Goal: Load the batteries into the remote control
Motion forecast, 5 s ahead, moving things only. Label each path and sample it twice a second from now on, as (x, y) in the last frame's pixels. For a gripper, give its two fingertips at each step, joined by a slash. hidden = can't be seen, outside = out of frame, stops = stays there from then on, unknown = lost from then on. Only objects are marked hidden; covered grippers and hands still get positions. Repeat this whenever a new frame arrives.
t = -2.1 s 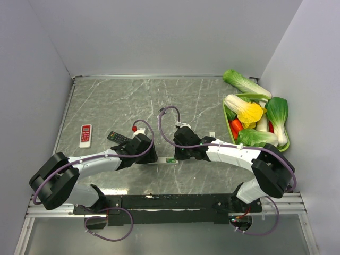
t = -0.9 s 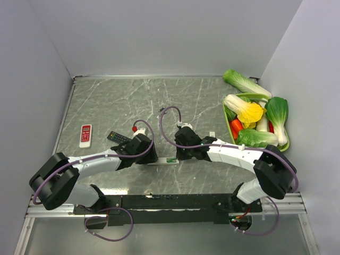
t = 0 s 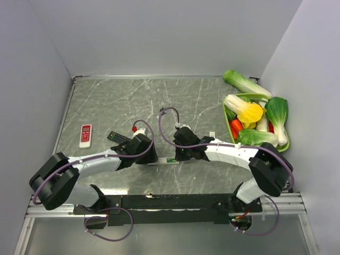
white battery cover: (212, 145) (212, 145) (212, 145) (212, 145) (212, 145) (212, 145) (213, 145) (213, 145) (195, 148) (173, 151) (162, 156)
robot's left gripper: (147, 159)/(157, 158) (146, 159)/(156, 158) (145, 160)/(155, 158) (136, 156)/(150, 151) (128, 156)/(143, 150) (122, 149)/(137, 143) (110, 143)/(127, 137) (106, 143)/(123, 138) (103, 143)/(121, 137) (95, 142)/(112, 134) (83, 144)/(98, 134)
robot's right gripper: (176, 158)/(176, 158) (175, 158)/(175, 158) (174, 156)/(174, 156) (171, 157)/(174, 155) (182, 135)/(196, 133) (206, 144)/(220, 145) (207, 148)/(217, 149) (212, 148)/(216, 149) (209, 144)/(214, 144) (181, 151)/(183, 147) (167, 162)/(167, 158)

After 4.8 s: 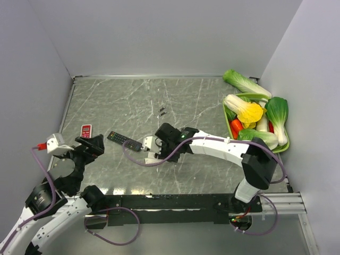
robot's left gripper: (85, 143)/(101, 134) (83, 144)/(98, 135) (83, 144)/(98, 135) (83, 144)/(98, 135) (83, 144)/(98, 135) (83, 144)/(98, 135) (95, 142)/(111, 134) (129, 160)/(146, 155) (139, 164)/(155, 160) (144, 164)/(154, 161) (147, 164)/(153, 163)
robot's right gripper: (169, 160)/(169, 156) (166, 163)/(166, 159) (166, 160)/(165, 156) (166, 161)/(166, 157) (167, 160)/(166, 156) (168, 163)/(166, 152) (170, 156)/(172, 139) (180, 153)/(192, 145) (173, 154)/(185, 152) (174, 157)/(180, 157) (174, 155)/(178, 154)

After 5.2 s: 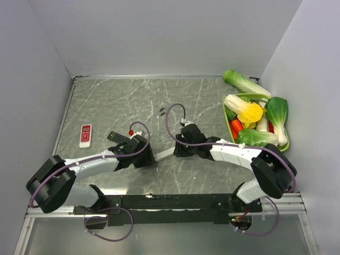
robot's left gripper: (146, 164)/(155, 162) (140, 161)/(152, 157) (145, 163)/(152, 160) (147, 162)/(152, 160) (145, 163)/(152, 160) (144, 160)/(151, 157) (149, 157)/(151, 156) (150, 157)/(152, 156) (145, 161)/(151, 158) (125, 155)/(139, 147) (108, 150)/(121, 141)
robot's right gripper: (174, 153)/(179, 153) (174, 147)/(179, 146) (173, 148)/(177, 147) (174, 148)/(177, 147) (177, 148)/(180, 148) (176, 149)/(177, 148) (177, 148)/(178, 148) (176, 147)/(176, 146) (170, 152)/(176, 150) (166, 159)/(173, 146) (164, 165)/(167, 152)

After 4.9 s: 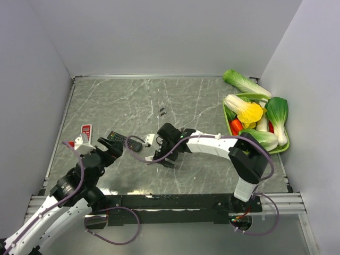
slim white remote control: (160, 157) (160, 156) (156, 152) (153, 148) (149, 143) (143, 139) (115, 108) (100, 106) stops
robot's left gripper: (109, 151)/(122, 141) (113, 148)/(126, 143) (130, 145)/(140, 146) (146, 142)/(153, 148) (154, 144)/(155, 146) (140, 137)/(144, 136) (113, 102)/(118, 100) (97, 107)/(102, 107) (91, 105)/(107, 104) (82, 88)/(99, 82) (77, 106)/(96, 97)
robot's right gripper: (165, 166)/(168, 152) (165, 162)/(166, 158) (161, 159)/(163, 155) (153, 156)/(154, 152) (154, 156)/(154, 152) (175, 148)/(188, 138) (184, 148)/(199, 138) (185, 152)/(199, 142) (188, 153)/(203, 144) (203, 143)/(221, 140) (215, 143)/(234, 141)

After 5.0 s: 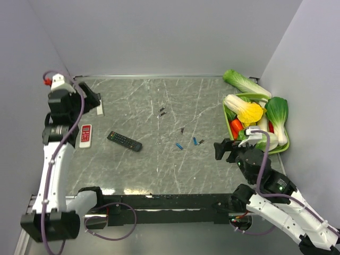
red and white remote control: (86, 136) (86, 136) hidden hidden (86, 136) (86, 136) (92, 136) (116, 134) (153, 131) (156, 134) (157, 137)
robot's left gripper: (77, 103)/(96, 95) (77, 130)/(94, 119) (82, 141)/(98, 129) (92, 146)/(106, 134) (77, 144)/(91, 132) (78, 141)/(93, 132) (85, 137)/(95, 132) (114, 136)/(123, 131) (154, 133)/(157, 130) (156, 133)/(157, 135) (160, 137)/(160, 140)
robot's right gripper: (215, 143)/(233, 142) (220, 143)/(238, 142) (220, 144)/(238, 143) (214, 148)/(231, 144) (212, 149)/(229, 144) (212, 149)/(228, 144) (210, 150)/(226, 144) (186, 159)/(197, 150) (163, 158)/(170, 150) (159, 157)/(163, 145) (156, 156)/(157, 146)

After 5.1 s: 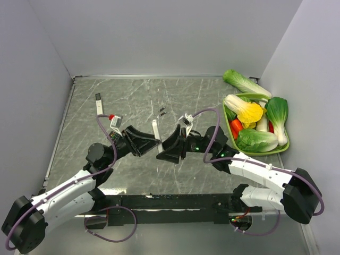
red and white remote control: (157, 137) (157, 137) (157, 136) (156, 137) (154, 140) (152, 143) (149, 141) (147, 141) (148, 145) (141, 141) (135, 137)
robot's left gripper: (160, 137)/(160, 140) (149, 127)/(156, 129) (152, 133)/(157, 132) (152, 134)/(154, 134) (144, 136)/(146, 135) (146, 140)/(148, 139) (144, 138)/(145, 137) (140, 136)/(142, 134) (142, 143)/(143, 141) (140, 147)/(142, 145) (134, 142)/(136, 141)
robot's right gripper: (156, 155)/(157, 147) (159, 151)/(163, 142) (159, 152)/(166, 142) (159, 152)/(167, 143) (163, 163)/(169, 144) (156, 162)/(158, 147) (154, 158)/(155, 148) (153, 153)/(154, 149) (156, 158)/(156, 155) (156, 161)/(157, 159) (161, 159)/(161, 158)

